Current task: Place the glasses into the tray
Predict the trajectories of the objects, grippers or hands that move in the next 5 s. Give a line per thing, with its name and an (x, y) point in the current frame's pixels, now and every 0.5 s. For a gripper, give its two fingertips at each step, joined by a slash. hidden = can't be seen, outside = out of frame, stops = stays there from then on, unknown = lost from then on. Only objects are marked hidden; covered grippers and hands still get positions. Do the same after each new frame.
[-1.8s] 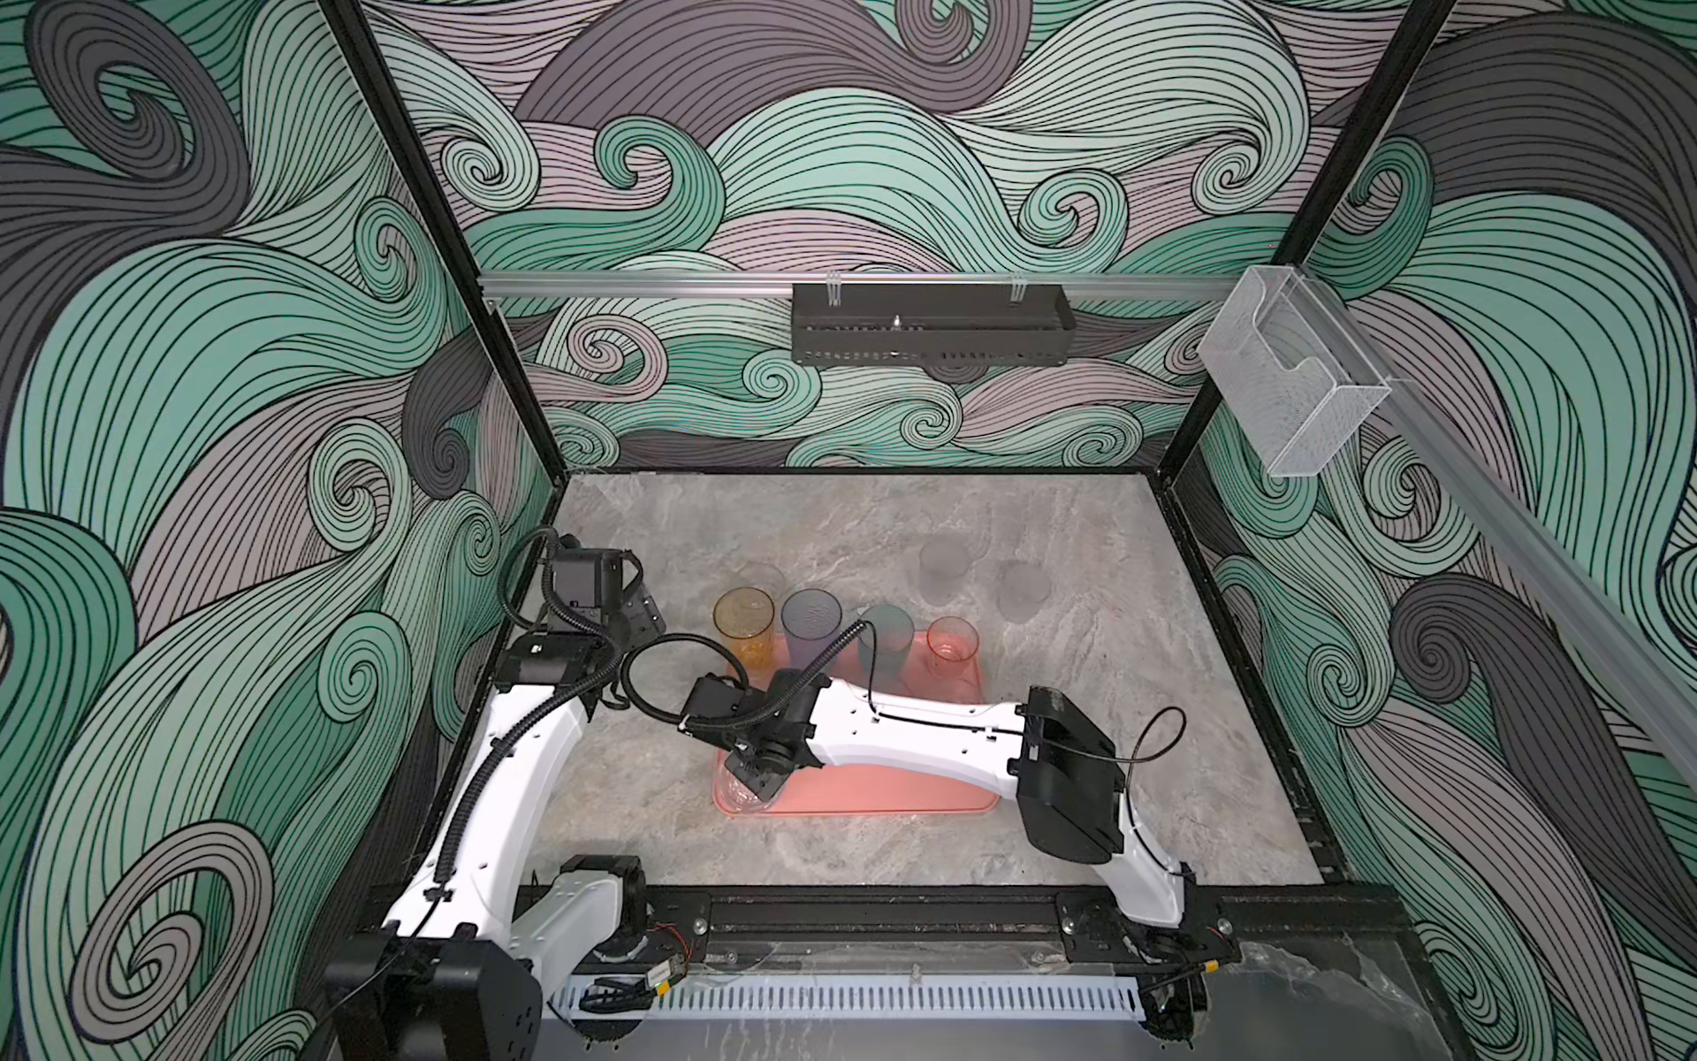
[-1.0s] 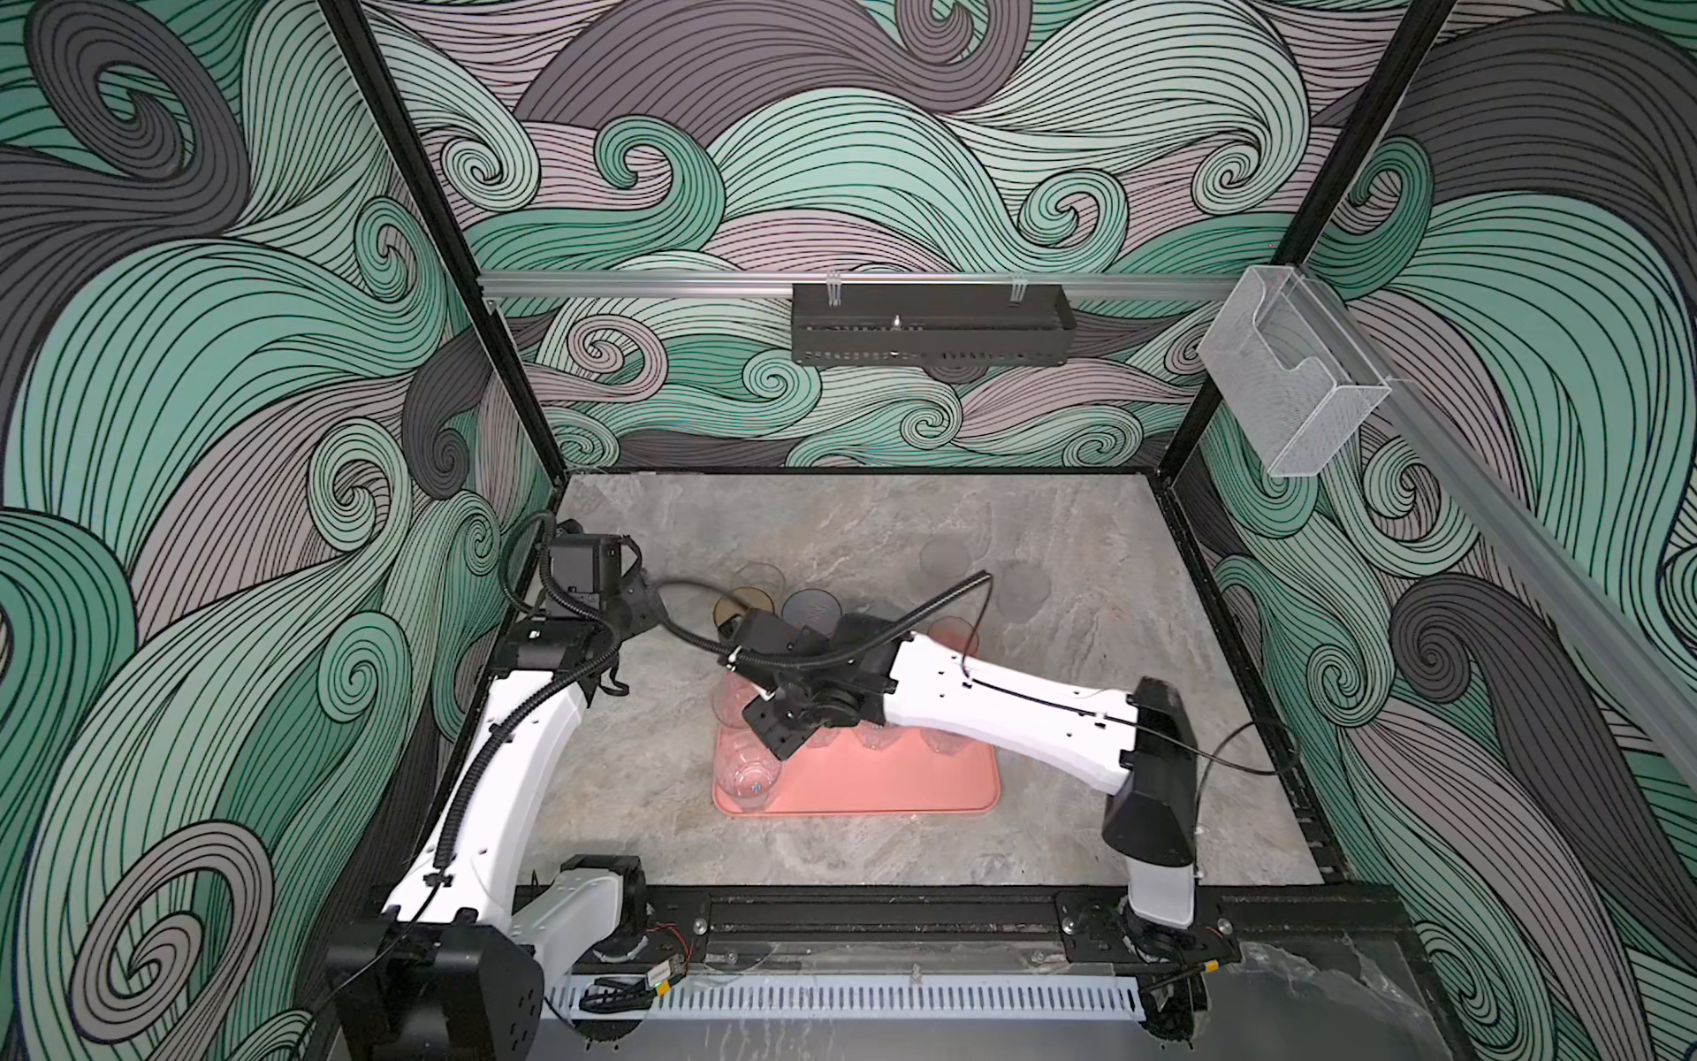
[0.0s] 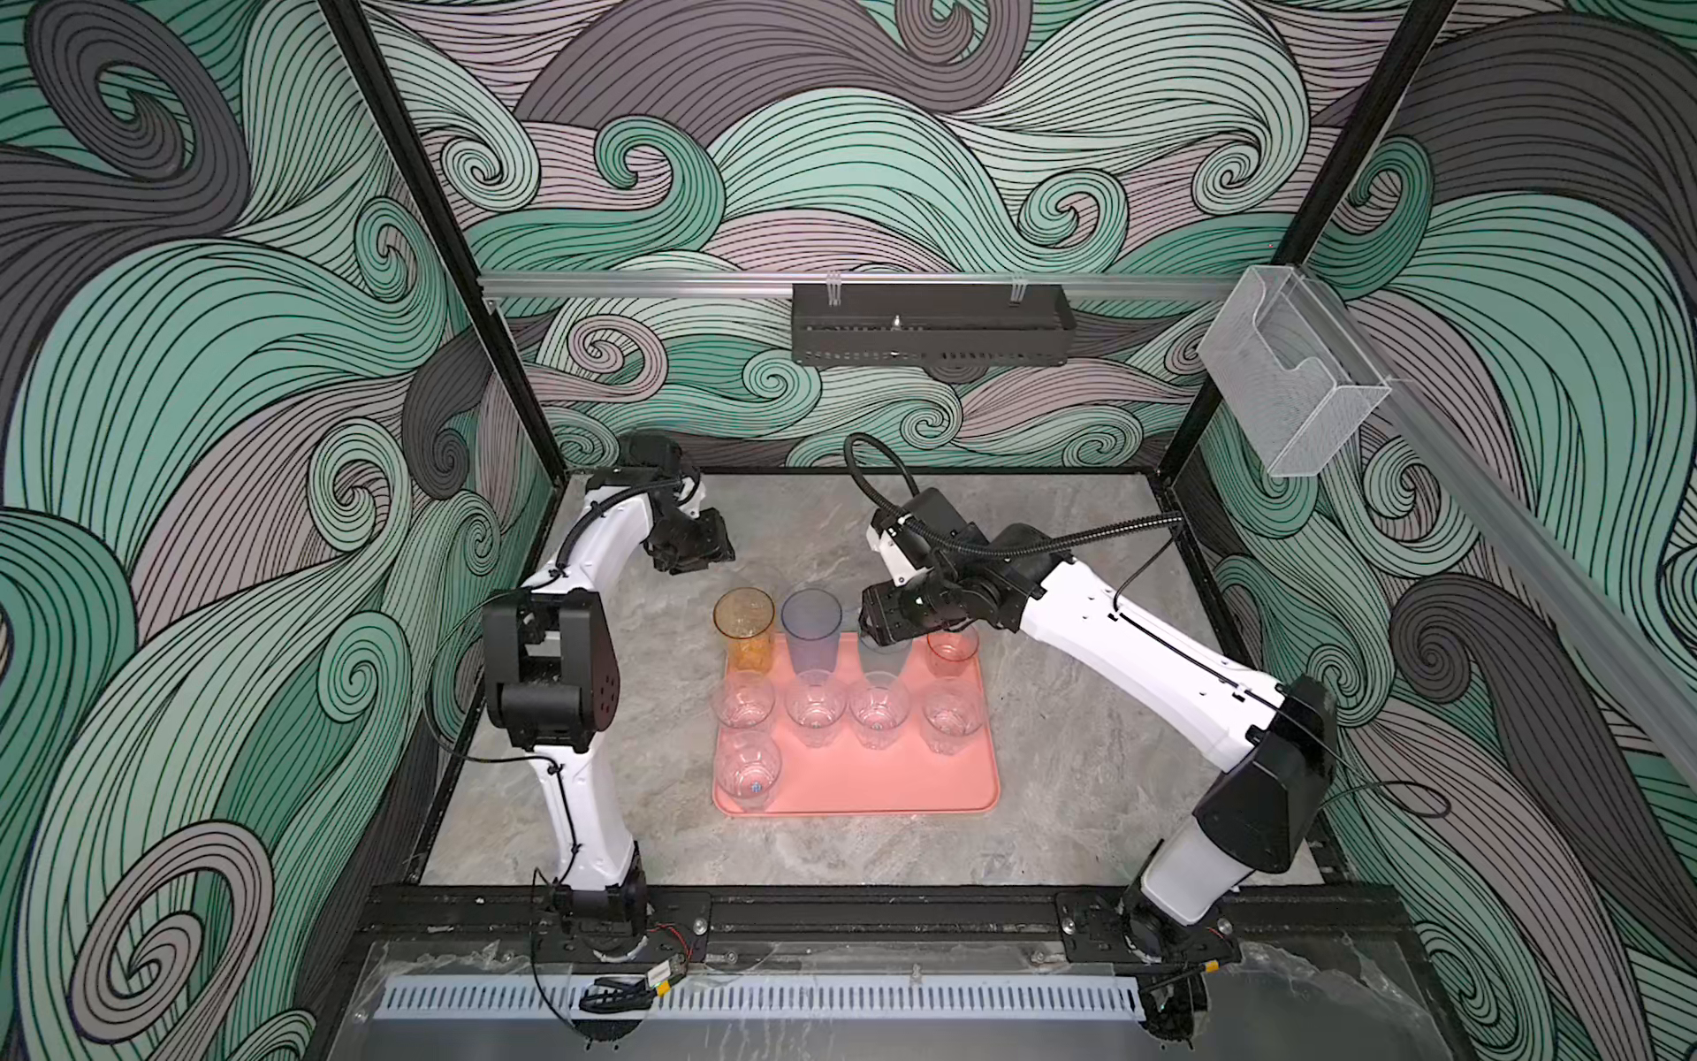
clear faceted glass: (748, 573) (748, 573) (748, 573) (748, 573) (748, 573) (759, 531) (802, 509) (863, 521) (895, 548) (907, 557) (903, 593)
robot's left gripper: (711, 565)/(737, 557) (732, 580)/(754, 575) (738, 581)/(747, 579) (742, 576)/(744, 576) (743, 573)/(745, 573) (735, 547)/(737, 547) (769, 488)/(771, 488) (824, 512)/(826, 513) (860, 532)/(862, 533) (871, 536)/(877, 539) (843, 503)/(880, 514)
robot's right gripper: (863, 623)/(900, 613) (870, 625)/(906, 616) (870, 627)/(906, 618) (869, 626)/(905, 617) (871, 628)/(907, 619) (875, 621)/(911, 614) (896, 571)/(937, 570) (901, 551)/(946, 553) (908, 543)/(940, 544) (926, 547)/(935, 546) (937, 561)/(940, 561)

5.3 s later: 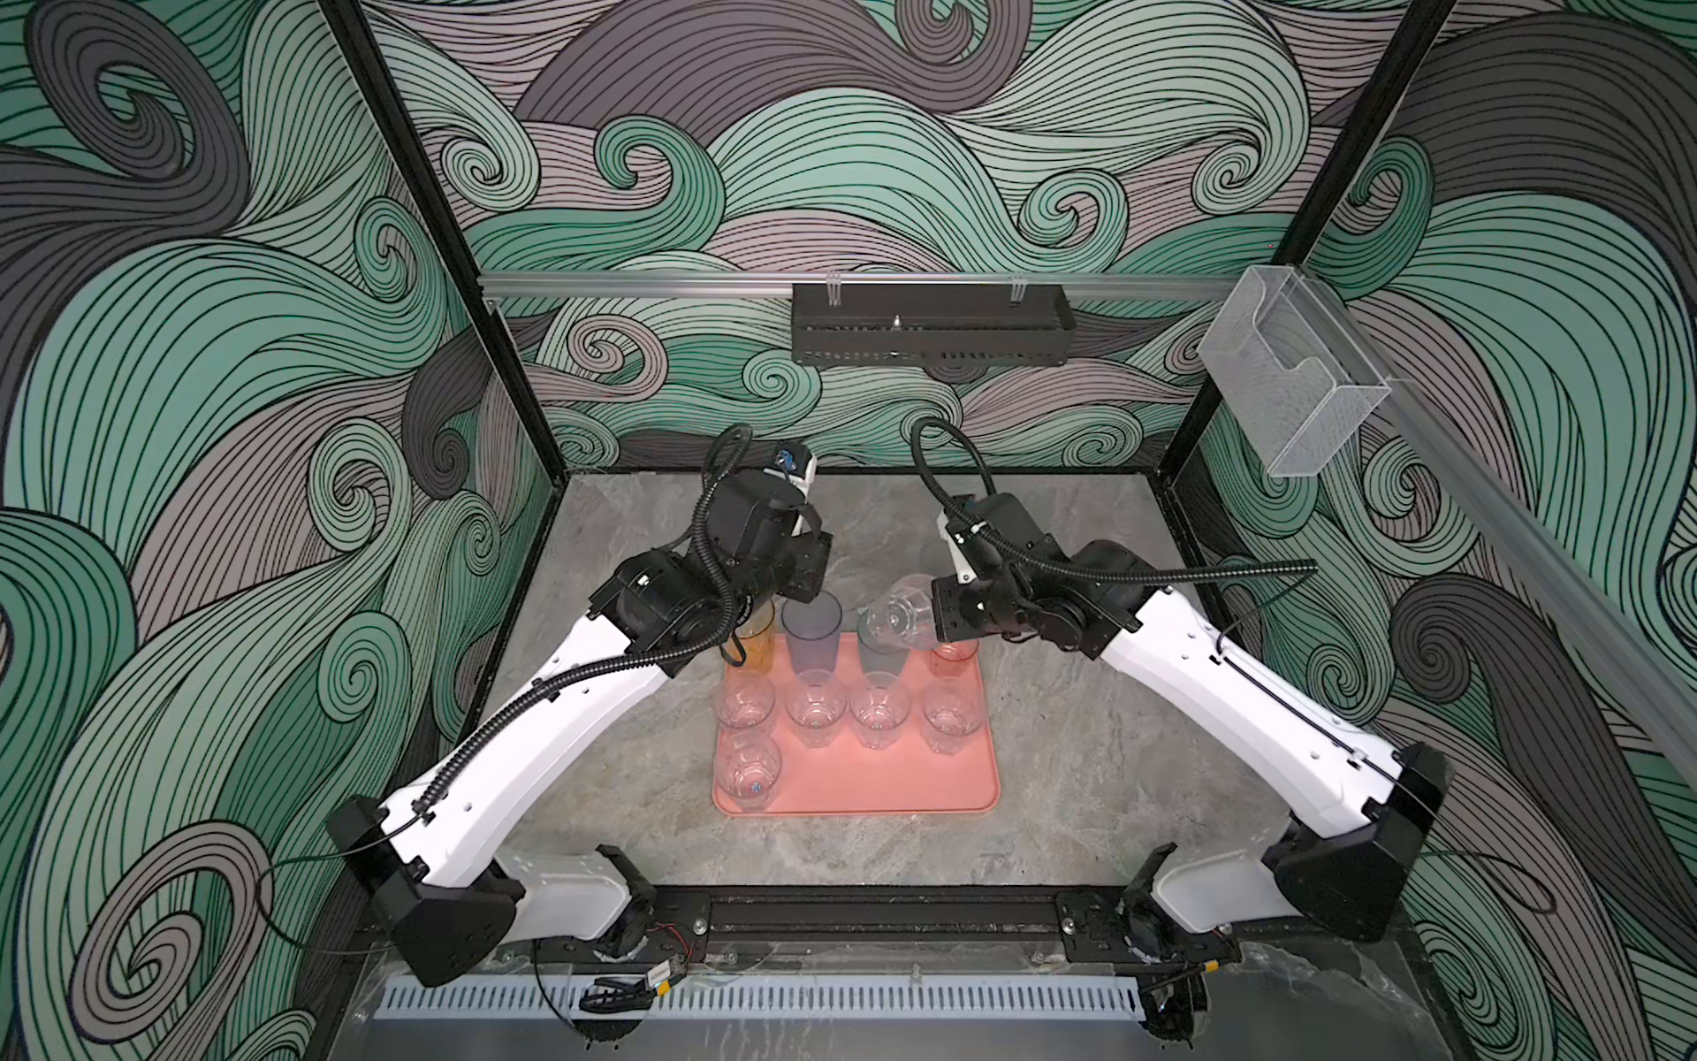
clear faceted glass: (901, 615) (860, 724) (831, 772) (819, 769) stops
robot's left gripper: (778, 526)/(824, 540) (696, 573)/(742, 575) (688, 593)/(732, 592) (690, 592)/(733, 590) (689, 592)/(733, 590) (687, 559)/(732, 558) (766, 568)/(807, 577) (804, 574)/(843, 591) (788, 569)/(839, 590) (814, 591)/(854, 629) (825, 588)/(850, 641)
robot's right gripper: (938, 608)/(941, 607) (878, 741)/(880, 739) (861, 752)/(863, 750) (843, 746)/(846, 744) (830, 755)/(845, 744) (842, 705)/(870, 688) (905, 580)/(934, 579) (969, 539)/(1005, 548) (958, 556)/(989, 564) (952, 561)/(972, 565) (962, 564)/(965, 565)

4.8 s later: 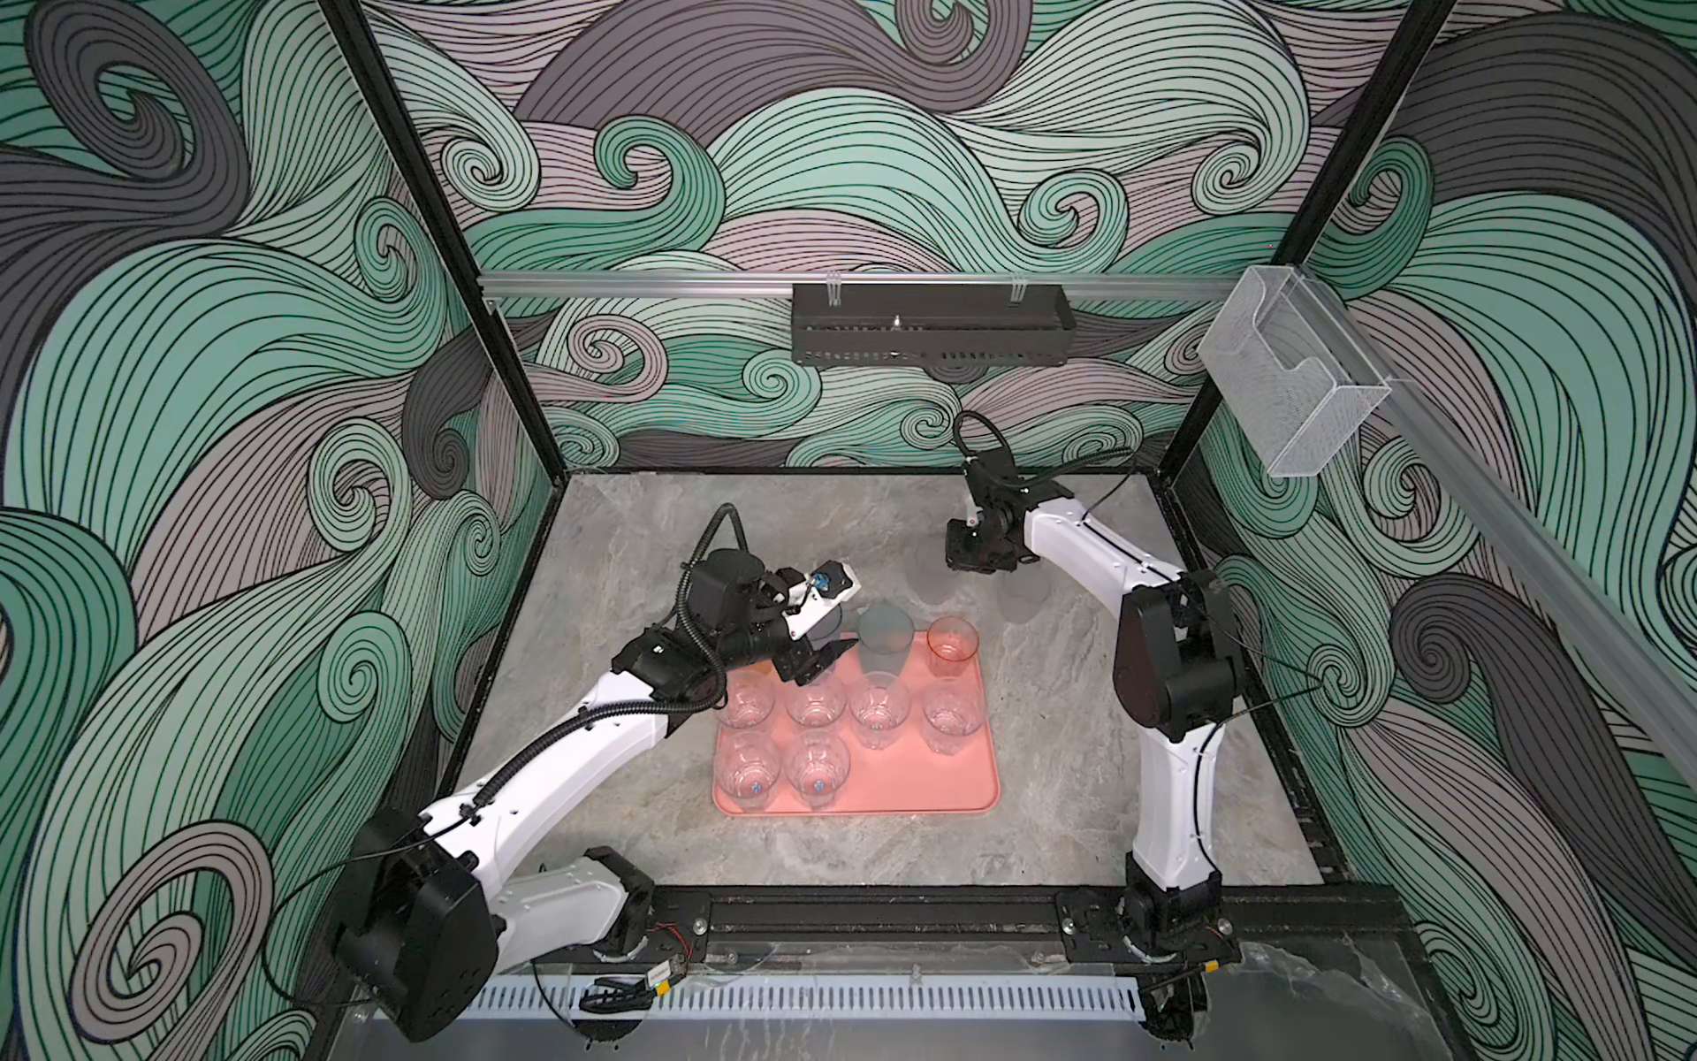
tall frosted glass: (941, 570) (936, 560) (920, 560) (903, 613) (912, 668) (933, 693) (945, 714) (938, 740) (921, 756) (900, 761) (894, 764)
robot's left gripper: (826, 591)/(854, 642) (822, 575)/(847, 629) (809, 562)/(836, 614) (764, 546)/(805, 593) (743, 548)/(790, 591) (746, 553)/(794, 594) (747, 566)/(794, 604) (739, 571)/(787, 607) (733, 575)/(782, 609) stops
robot's right gripper: (957, 561)/(964, 562) (966, 543)/(968, 543) (944, 543)/(946, 542) (938, 596)/(939, 594) (944, 650)/(945, 648) (973, 679)/(975, 678) (980, 703)/(982, 702) (966, 725)/(968, 725) (944, 741)/(946, 739) (918, 739)/(920, 738) (910, 747)/(916, 743)

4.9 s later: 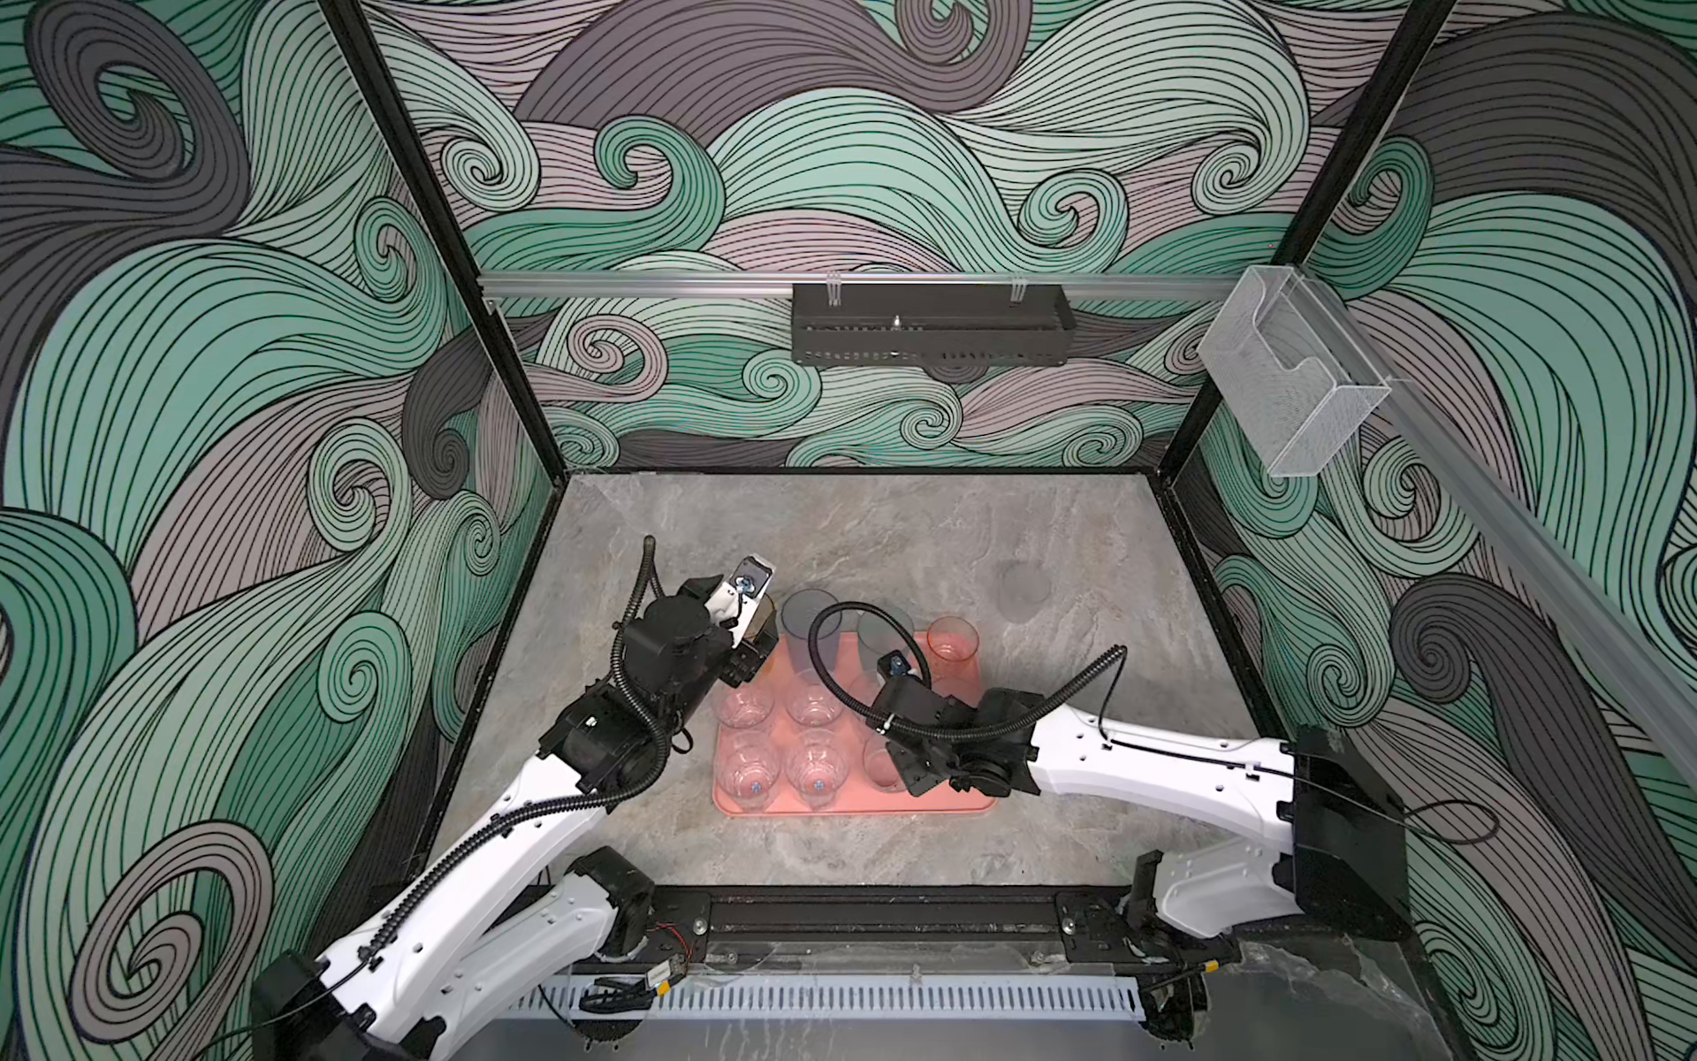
robot's left gripper: (723, 579)/(772, 612) (720, 581)/(769, 613) (748, 590)/(792, 630) (808, 611)/(834, 666) (844, 607)/(862, 666) (868, 592)/(883, 650) (867, 535)/(893, 583) (857, 536)/(890, 573) (836, 531)/(873, 565) (826, 536)/(864, 571) (808, 537)/(849, 571)
robot's right gripper: (912, 744)/(915, 742) (894, 753)/(919, 736) (917, 703)/(946, 687) (928, 647)/(957, 626) (984, 592)/(1016, 586) (1027, 574)/(1056, 583) (1050, 575)/(1077, 588) (1051, 591)/(1076, 605) (1044, 588)/(1065, 600) (1042, 600)/(1050, 604) (1050, 601)/(1053, 602)

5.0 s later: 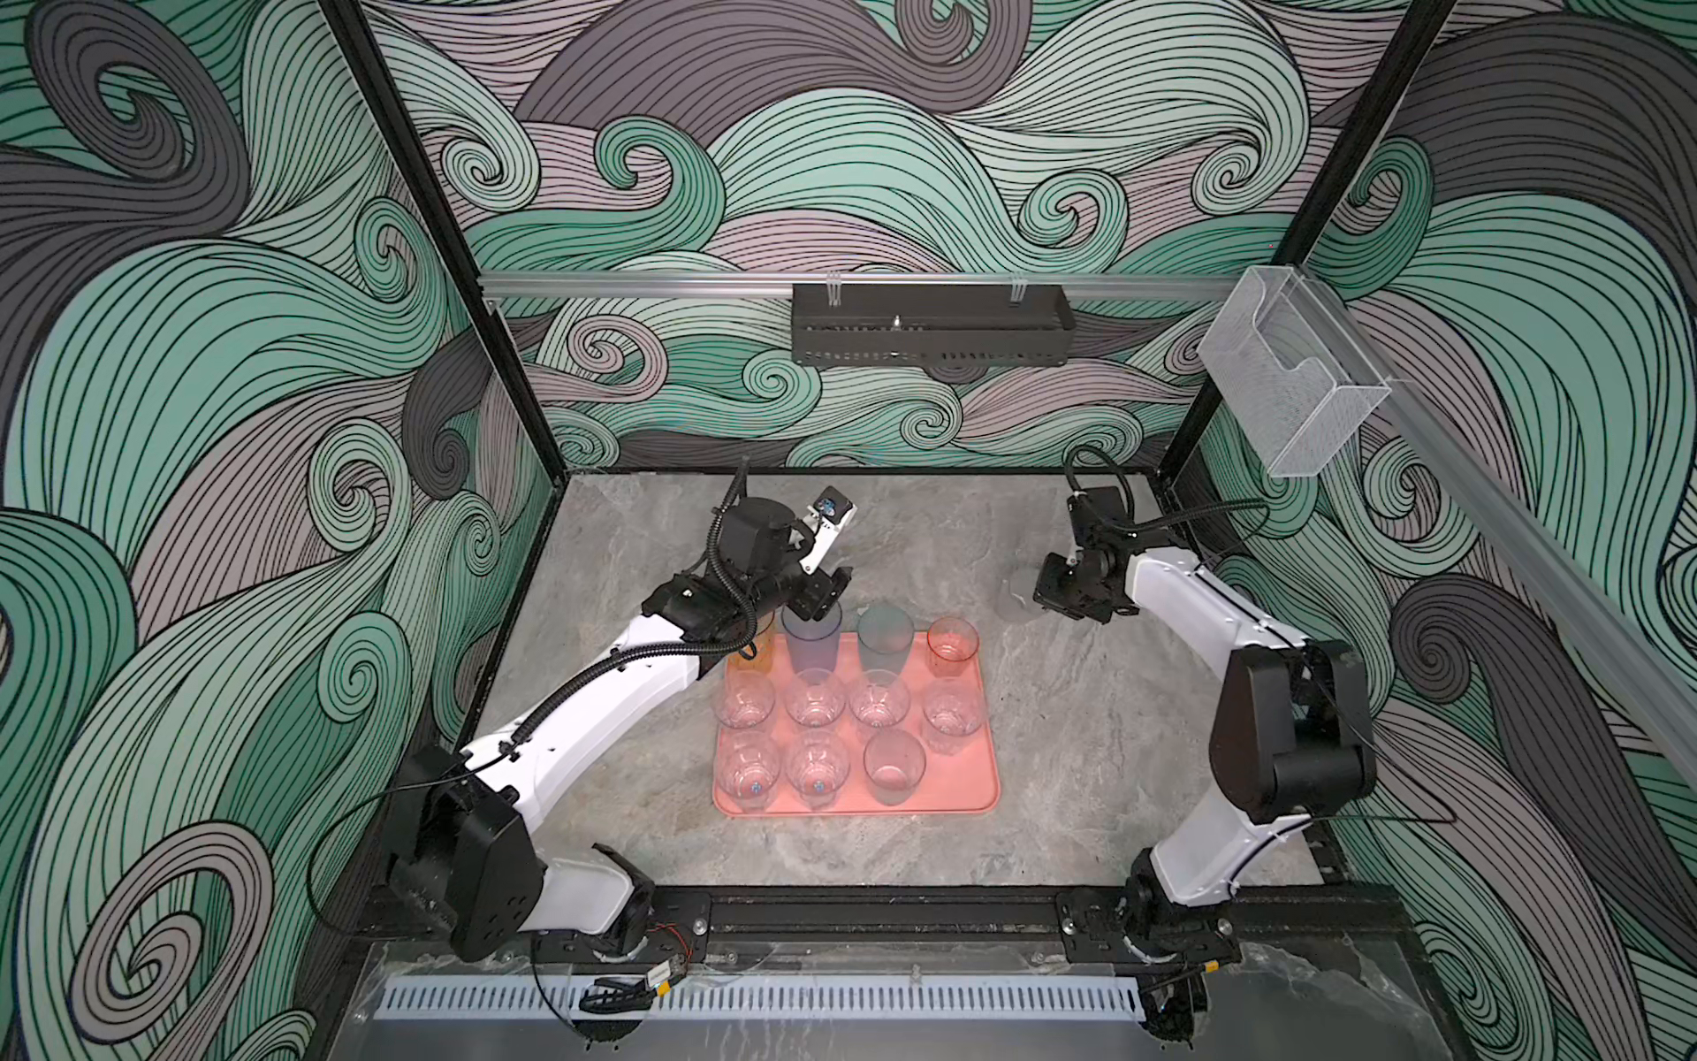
short frosted glass: (1021, 589) (1048, 666) (1026, 747) (983, 765) stops
robot's left gripper: (808, 537)/(849, 571) (741, 552)/(790, 582) (685, 611)/(740, 628) (679, 633)/(734, 647) (678, 633)/(733, 646) (676, 634)/(731, 647) (673, 633)/(729, 645) (629, 580)/(693, 578) (588, 598)/(647, 584) (574, 626)/(630, 609) (595, 626)/(647, 612)
robot's right gripper: (1050, 601)/(1053, 602) (1085, 652)/(1087, 653) (1058, 757)/(1061, 757) (1004, 761)/(1007, 760) (991, 757)/(994, 756) (987, 758)/(996, 755) (990, 732)/(1016, 725) (1058, 593)/(1100, 596) (1085, 567)/(1131, 576) (1092, 591)/(1138, 598) (1088, 603)/(1136, 611)

